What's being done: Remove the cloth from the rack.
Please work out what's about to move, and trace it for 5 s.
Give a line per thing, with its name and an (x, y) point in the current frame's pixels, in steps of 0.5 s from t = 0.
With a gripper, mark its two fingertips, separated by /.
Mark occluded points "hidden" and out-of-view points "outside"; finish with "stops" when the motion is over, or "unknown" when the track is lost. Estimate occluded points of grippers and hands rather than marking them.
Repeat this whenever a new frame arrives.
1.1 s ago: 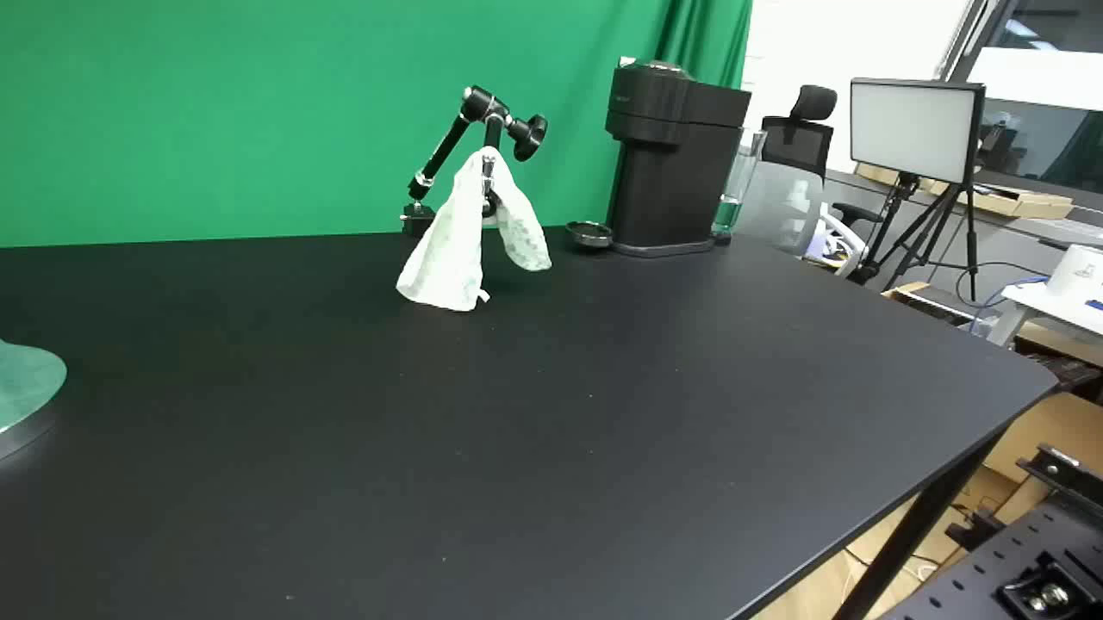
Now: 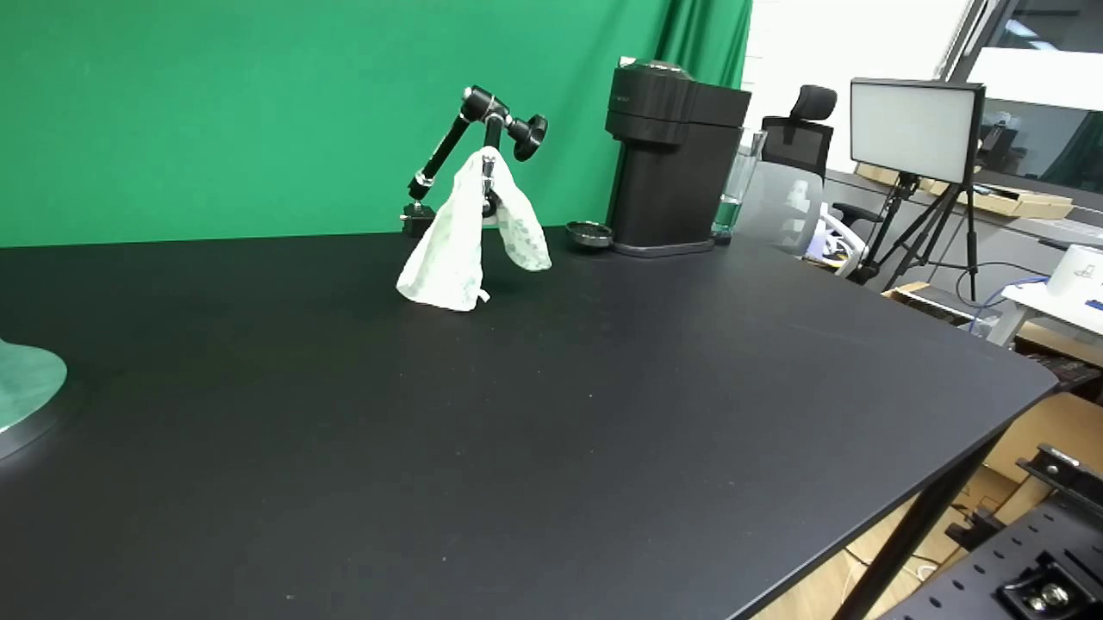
gripper: outside outside (613, 15)/outside (527, 54)/(448, 29) (519, 57)/(439, 30) (515, 82)/(435, 59) (507, 141)/(432, 121) (496, 168)/(434, 150) (482, 172)/(459, 165) (492, 177)/(489, 176) (530, 174)/(496, 162)

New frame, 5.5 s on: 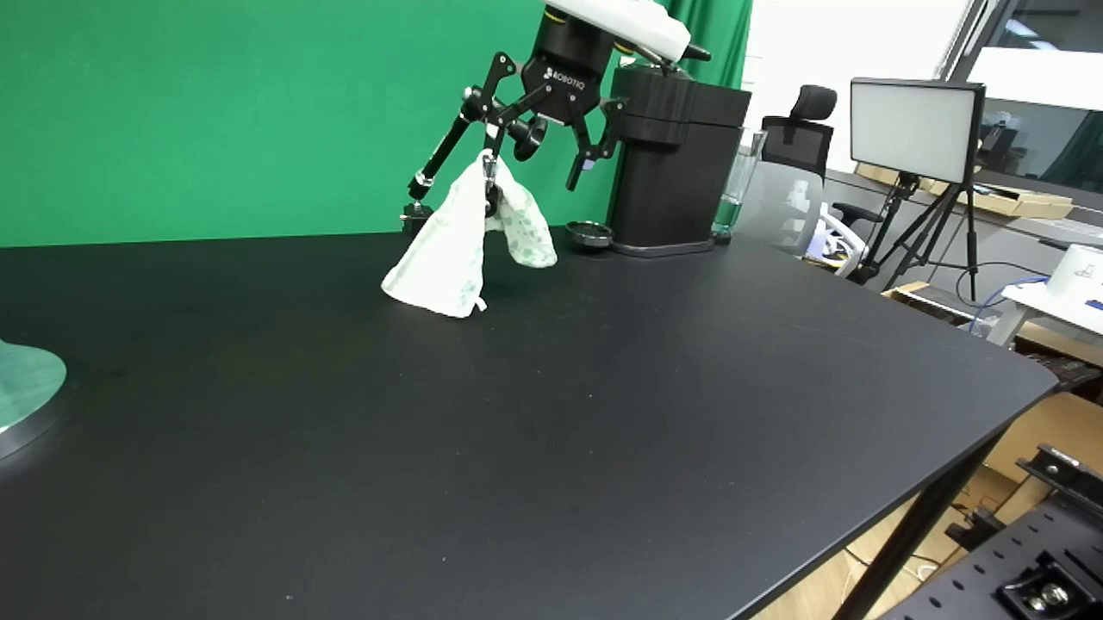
white patterned cloth: (465, 241) (463, 241) (461, 241) (460, 242) (459, 243) (465, 237) (481, 225) (543, 182) (612, 169) (639, 205) (585, 282)
gripper: (567, 188)/(497, 165) (538, 201)/(501, 188) (514, 203)/(513, 203) (515, 211)/(515, 211) (510, 219)/(510, 219) (509, 215)/(509, 215) (553, 177)/(553, 177) (620, 105)/(620, 105) (676, 37)/(676, 37) (656, 63)/(656, 63) (639, 124)/(612, 116)

